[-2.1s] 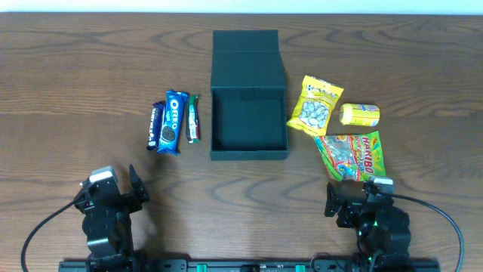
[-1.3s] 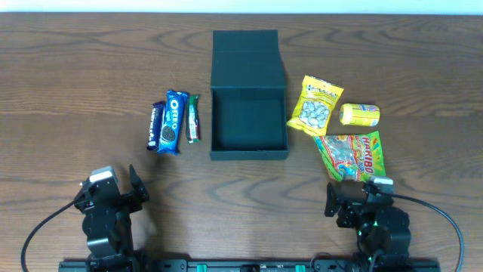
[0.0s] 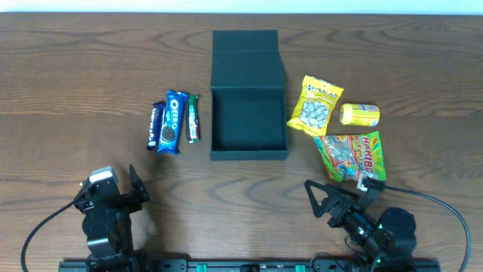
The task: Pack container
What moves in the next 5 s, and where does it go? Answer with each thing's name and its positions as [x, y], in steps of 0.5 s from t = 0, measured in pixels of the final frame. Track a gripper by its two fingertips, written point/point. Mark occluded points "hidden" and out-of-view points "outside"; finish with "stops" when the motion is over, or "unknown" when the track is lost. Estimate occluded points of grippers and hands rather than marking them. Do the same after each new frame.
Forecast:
green Haribo bag: [351, 156] [351, 156] [351, 156] [350, 160] [349, 164] [334, 103] [257, 111] [240, 122] stops
left gripper: [83, 182]/[131, 165] [83, 182]/[131, 165] [83, 182]/[131, 165] [83, 182]/[131, 165] [83, 182]/[131, 165] [83, 182]/[131, 165] [83, 182]/[131, 165] [83, 182]/[131, 165] [83, 182]/[131, 165] [85, 181]/[134, 165] [104, 168]/[146, 158]
right gripper: [317, 215]/[307, 182] [323, 196]/[316, 168] [358, 195]/[331, 153] [363, 188]/[337, 151] [360, 181]/[342, 154] [343, 125]/[337, 107] [271, 132]/[265, 114] [247, 139]/[238, 121] [243, 140]/[235, 121] [244, 134]/[237, 115] [264, 114]/[254, 94]

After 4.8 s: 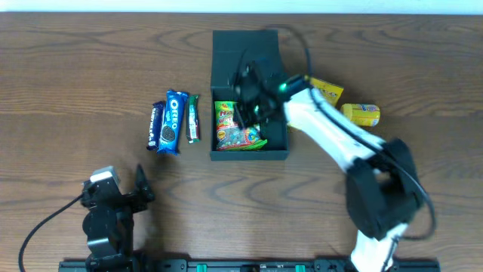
blue Oreo pack: [172, 122] [172, 122] [172, 122] [172, 122] [172, 118] [172, 107] [172, 96] [215, 85] [259, 94] [274, 114] [271, 123]
left gripper: [88, 180]/[139, 165] [128, 150]/[155, 149] [144, 127]/[169, 127] [155, 120]/[179, 121] [159, 119]/[183, 120] [160, 110]/[182, 112] [161, 102]/[180, 103] [203, 96]/[222, 99] [248, 104]/[267, 107] [263, 108]/[286, 112] [225, 83]/[253, 83]
right gripper: [242, 127]/[235, 108] [297, 94]/[281, 72] [303, 93]/[288, 71] [306, 93]/[291, 71] [311, 93]/[298, 71] [324, 89]/[313, 67] [336, 85]/[328, 63] [357, 84]/[349, 65] [369, 88]/[362, 72] [372, 91]/[365, 77] [347, 101]/[344, 82]

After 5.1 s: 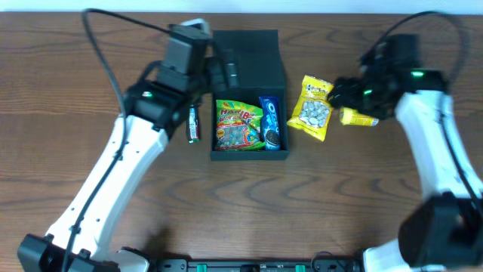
yellow candy bag: [315, 108] [315, 108] [313, 107] [307, 105] [307, 117] [309, 116] [305, 113] [269, 96] [240, 109] [231, 121] [230, 123]
left gripper: [208, 73]/[235, 71] [195, 82]/[218, 78] [194, 84]/[217, 80] [192, 84]/[214, 80] [176, 82]/[198, 78] [176, 82]/[198, 78] [173, 83]/[196, 78] [154, 85]/[175, 78] [150, 88]/[171, 82] stops
right gripper: [334, 106]/[333, 85] [317, 124]/[307, 98] [313, 120]/[309, 102] [318, 89]/[312, 73] [321, 102]/[299, 91] [317, 114]/[303, 101] [309, 123]/[301, 107] [274, 107]/[270, 88] [241, 121]/[237, 100] [228, 130]/[222, 109] [226, 115]/[218, 93]

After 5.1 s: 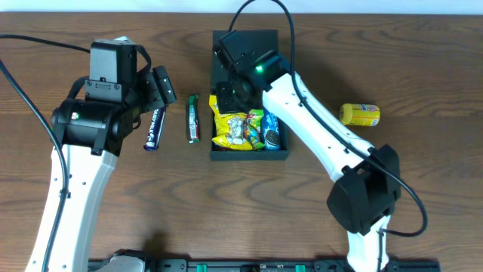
yellow candy bottle: [360, 115] [360, 115] [360, 115] [360, 115] [360, 115] [360, 115] [359, 114] [353, 102] [343, 83] [317, 92] [287, 108]
right gripper: [226, 111]/[218, 88] [229, 124]/[223, 102] [229, 131]/[221, 109] [228, 144]/[219, 123] [274, 119]/[268, 94] [346, 112]/[325, 76] [370, 124]/[346, 86] [364, 112]/[345, 82] [356, 88]/[340, 69] [331, 94]/[311, 82] [302, 108]/[277, 100]

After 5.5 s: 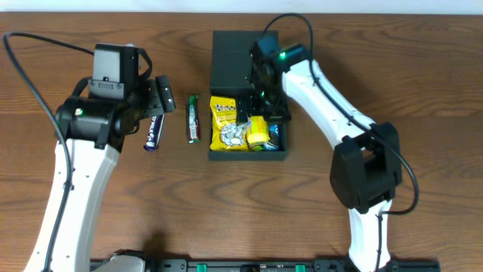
dark blue Dairy Milk bar: [155, 125] [155, 125] [156, 125] [158, 125] [169, 123] [215, 112] [261, 100] [275, 125] stops
left gripper: [148, 97]/[171, 93] [149, 111]/[175, 111] [150, 122]/[177, 125] [153, 122]/[172, 124] [163, 120]/[177, 121] [208, 109]/[222, 112] [254, 99]/[267, 103] [266, 113]/[284, 115] [230, 99]/[254, 99] [182, 94]/[205, 92] [185, 117]/[205, 118]
right gripper: [273, 121]/[242, 119] [286, 98]/[267, 87] [296, 80]/[286, 61] [302, 79]/[293, 61] [327, 74]/[319, 56] [350, 76]/[347, 56] [374, 78]/[376, 56] stops

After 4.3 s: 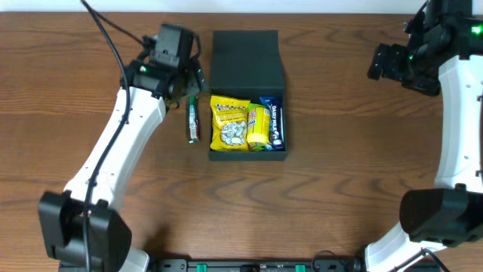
slim green snack bar: [192, 119] [192, 119] [192, 119] [192, 119] [193, 106] [208, 63] [247, 102] [246, 120] stops
left gripper: [181, 81]/[203, 77] [183, 115]/[207, 116] [186, 119]/[202, 121] [187, 120]/[199, 122] [189, 106]/[200, 110] [206, 57]/[213, 69] [250, 91]/[249, 106] [256, 63]/[240, 100] [188, 68]/[184, 100] [168, 75]/[168, 107] [165, 76]/[165, 107]
right gripper: [374, 78]/[376, 56] [371, 78]/[374, 56] [371, 78]/[374, 56] [371, 78]/[374, 56] [371, 78]/[374, 56] [371, 78]/[374, 56] [371, 78]/[374, 56] [371, 80]/[374, 58] [304, 108]/[299, 86] [259, 140]/[242, 124] [251, 144]/[232, 131]

